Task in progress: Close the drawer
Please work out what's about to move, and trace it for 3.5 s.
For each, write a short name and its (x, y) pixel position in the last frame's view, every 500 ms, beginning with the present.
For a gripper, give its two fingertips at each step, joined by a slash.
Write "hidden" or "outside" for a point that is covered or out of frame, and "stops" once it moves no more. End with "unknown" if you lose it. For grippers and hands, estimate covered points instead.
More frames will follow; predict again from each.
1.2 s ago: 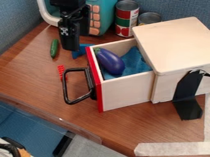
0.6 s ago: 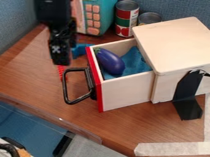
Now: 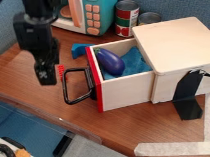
wooden drawer with red front: (117, 75) (117, 75) (119, 74) (124, 73) (128, 72) (142, 70) (156, 67) (167, 64)
purple toy eggplant: (110, 61) (110, 61) (112, 61) (116, 60) (121, 60) hidden hidden hidden
blue cloth: (127, 65) (127, 65) (129, 65) (133, 64) (137, 63) hidden hidden hidden
black robot gripper: (48, 85)/(53, 64) (45, 97)/(48, 76) (49, 102)/(50, 87) (57, 105)/(59, 95) (65, 108)/(67, 103) (82, 103)/(83, 99) (98, 98)/(99, 94) (111, 94)/(112, 90)

